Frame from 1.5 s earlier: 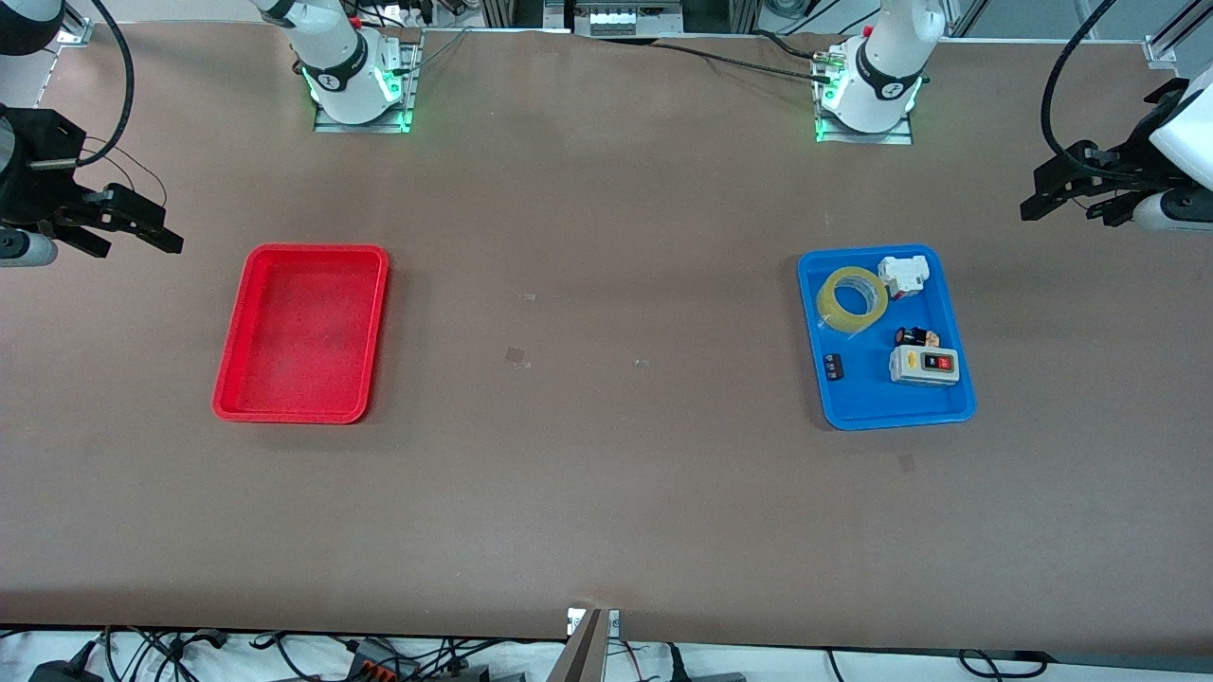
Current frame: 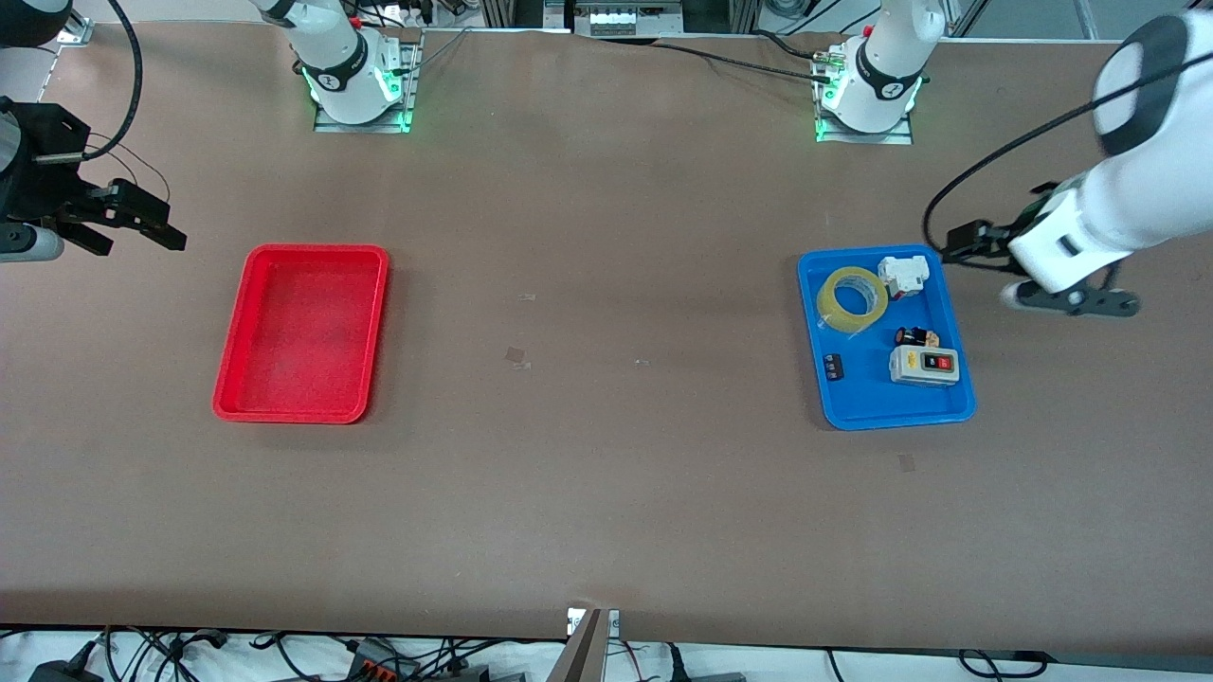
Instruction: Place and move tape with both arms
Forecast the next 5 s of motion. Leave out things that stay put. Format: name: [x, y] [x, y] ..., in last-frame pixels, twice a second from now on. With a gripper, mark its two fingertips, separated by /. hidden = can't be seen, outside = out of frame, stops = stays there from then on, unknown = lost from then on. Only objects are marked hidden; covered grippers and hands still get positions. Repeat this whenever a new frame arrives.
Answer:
yellow tape roll: [851, 299] [851, 299] [851, 299] [851, 299] [862, 306] [766, 317] [608, 329] [563, 322] stops
robot's left gripper: [951, 256]/[1018, 263] [876, 296]/[930, 304] [863, 304]/[913, 311] [862, 303]/[900, 308] [885, 304]/[896, 306] [798, 309]/[809, 308] [620, 315]/[631, 311] [587, 317]/[619, 299] [746, 327]/[801, 301] [905, 269]/[969, 262] [1037, 223]/[1117, 237]
robot's right gripper: [97, 242]/[170, 240] [91, 242]/[166, 240] [89, 241]/[164, 239] [89, 240]/[164, 239] [89, 240]/[164, 239] [89, 240]/[164, 239] [89, 241]/[164, 240] [86, 244]/[160, 244] [165, 276]/[230, 270] [389, 308]/[445, 296] [503, 312]/[554, 306]

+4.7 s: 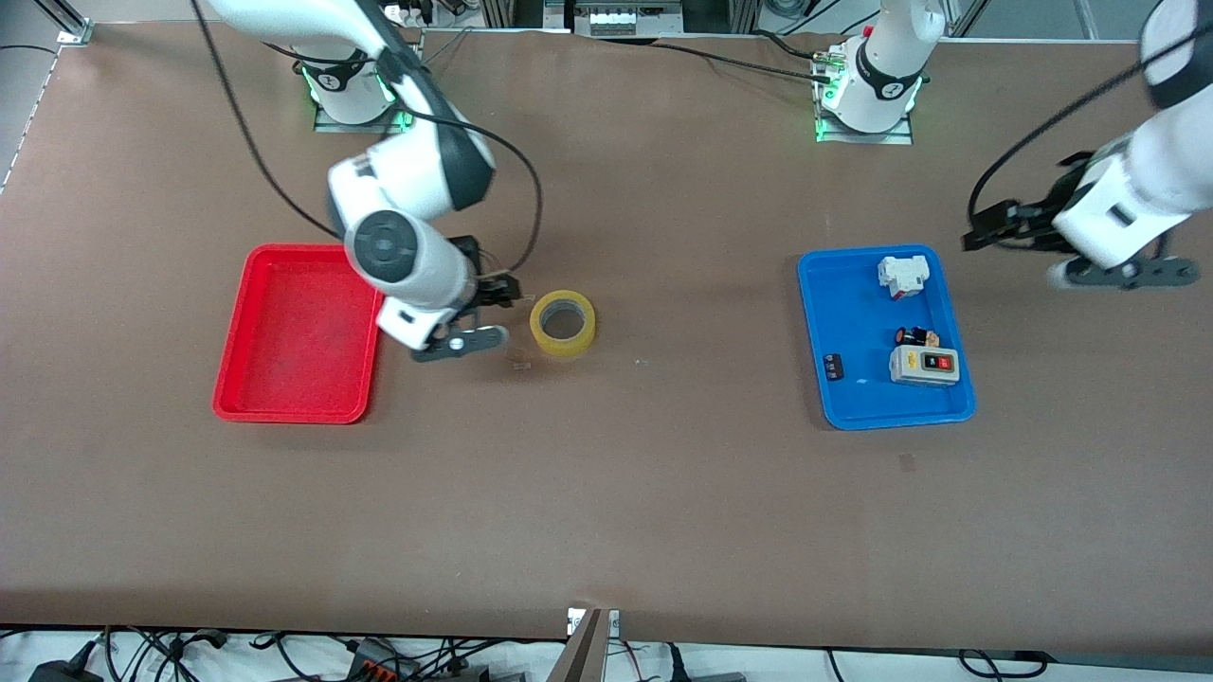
yellow tape roll: [563, 322] [563, 322] [563, 322] [548, 336] [395, 344] [328, 338] [308, 330] stops
robot's left gripper: [972, 242]/[1042, 242] [1041, 234]/[1125, 251] [1043, 240]/[1125, 255] [1035, 235]/[1115, 247] [1030, 235]/[1109, 247] [1028, 236]/[1106, 249] [1027, 237]/[1106, 249] [1025, 237]/[1104, 249] [1015, 244]/[1091, 256] stops
robot's right gripper: [450, 313]/[503, 302] [510, 316]/[560, 312] [513, 321]/[556, 322] [525, 328]/[536, 329] [360, 339]/[372, 341] [251, 329]/[262, 330] [257, 321]/[278, 323] [159, 301]/[225, 304] [92, 263]/[168, 266] [79, 298]/[156, 300] [92, 273]/[167, 273]

